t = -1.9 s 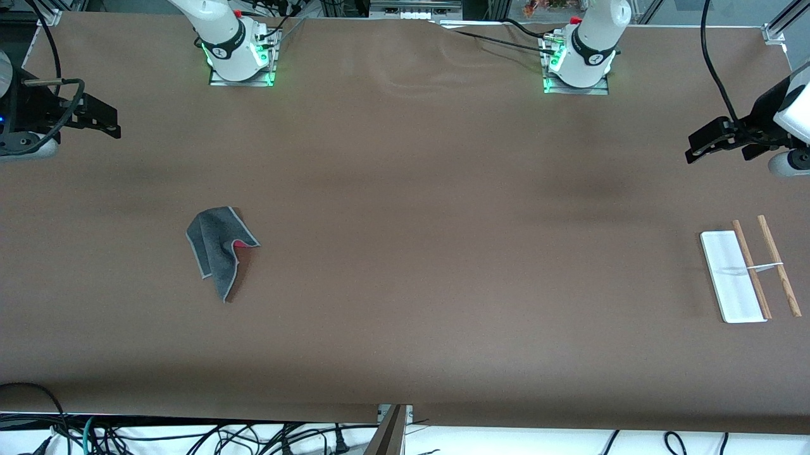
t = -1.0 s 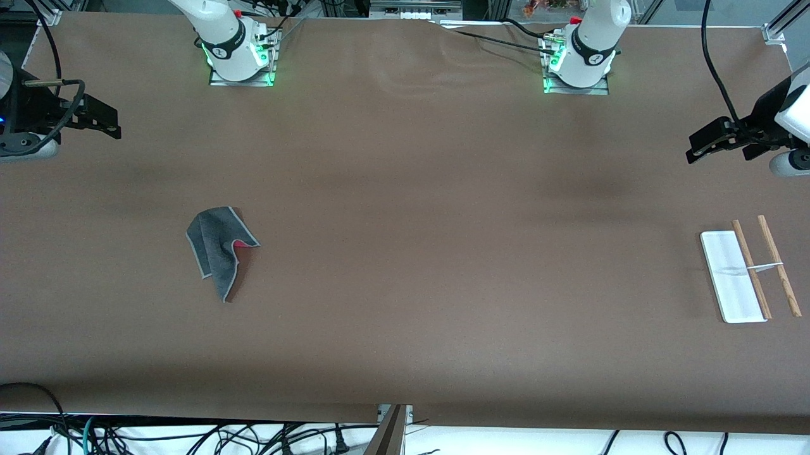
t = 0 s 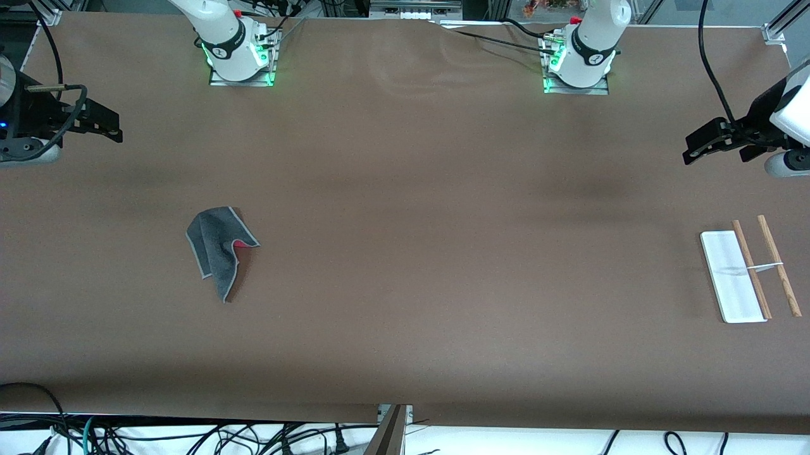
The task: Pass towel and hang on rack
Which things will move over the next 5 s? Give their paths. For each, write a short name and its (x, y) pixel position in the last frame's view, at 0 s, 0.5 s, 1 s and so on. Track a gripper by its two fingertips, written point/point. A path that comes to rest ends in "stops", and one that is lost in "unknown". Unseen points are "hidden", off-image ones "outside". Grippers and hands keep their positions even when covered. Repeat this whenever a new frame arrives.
robot's right gripper: (64, 143)/(118, 138) (93, 190)/(143, 184) (162, 246)/(204, 238) (202, 275)/(238, 267) (213, 277)/(247, 269) (213, 275)/(247, 267) (217, 270)/(245, 264) (223, 267)/(241, 263) stops

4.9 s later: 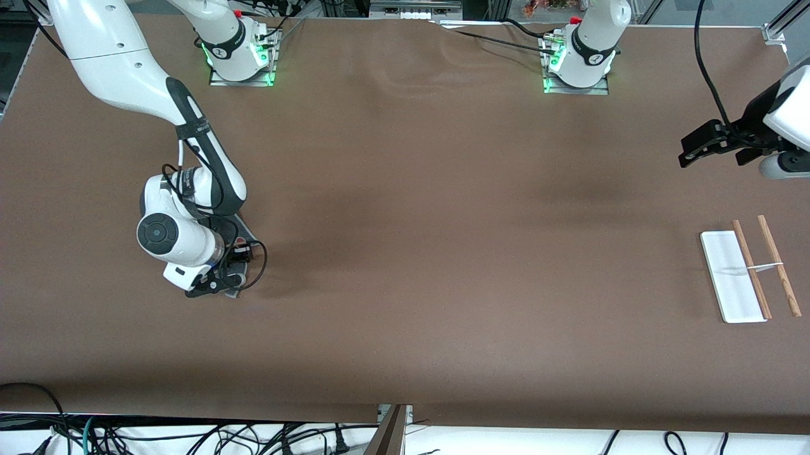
grey and pink towel: (221, 249) (223, 248) (224, 247) (249, 243) (305, 229) (359, 217) (399, 209) (423, 199) (433, 199) (441, 199) (440, 200)
robot's left gripper: (682, 162)/(735, 160) (681, 165)/(733, 163) (691, 167)/(743, 163) (691, 167)/(743, 163) (691, 167)/(743, 163) (695, 169)/(747, 165) (665, 184)/(717, 184) (630, 181)/(681, 184) (552, 189)/(595, 204) (514, 201)/(547, 226) (496, 190)/(520, 223)
robot's right gripper: (225, 264)/(245, 259) (229, 260)/(240, 258) (227, 254)/(227, 254) (238, 236)/(239, 236) (291, 222)/(292, 221) (342, 215)/(343, 214) (404, 185)/(405, 184) (419, 189)/(420, 188) (434, 190)/(435, 189) (440, 186)/(441, 186) (442, 187)/(442, 186)

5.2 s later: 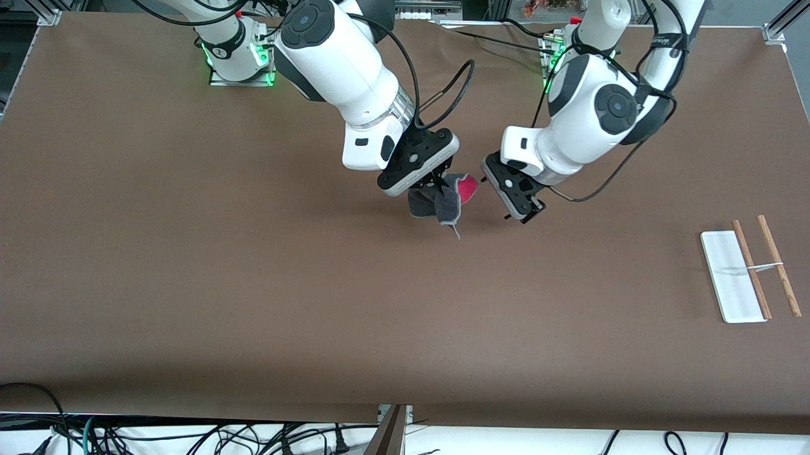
grey and pink towel: (440, 200) (440, 200) (442, 202) (443, 203) (447, 205) (499, 215) (614, 236) (644, 240) (673, 244) (699, 250) (724, 256)
robot's left gripper: (485, 181)/(506, 214) (470, 175)/(491, 209) (469, 178)/(491, 213) (470, 185)/(487, 212) (476, 201)/(477, 202) (524, 217)/(524, 218) (595, 215)/(595, 216) (674, 217)/(675, 218) (740, 225)/(741, 226) (758, 243)/(759, 244) (808, 248)/(809, 249)
robot's right gripper: (442, 187)/(443, 186) (442, 188)/(443, 187) (444, 192)/(444, 191) (444, 192)/(444, 191) (444, 192)/(444, 191) (444, 191)/(447, 189) (396, 213)/(425, 196) (287, 239)/(330, 225) (160, 231)/(206, 219) (53, 184)/(109, 182) (38, 168)/(93, 168)

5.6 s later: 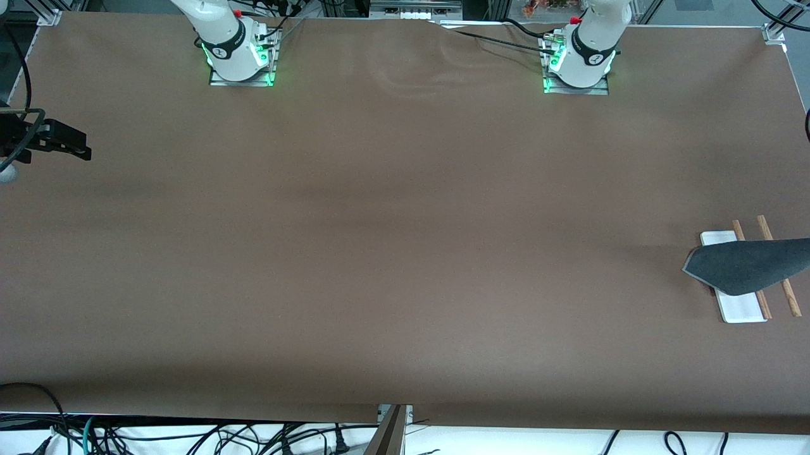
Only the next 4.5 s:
robot's left gripper: outside outside outside outside outside outside outside (771, 218)/outside (738, 159)/(791, 167) (705, 144)/(756, 148)

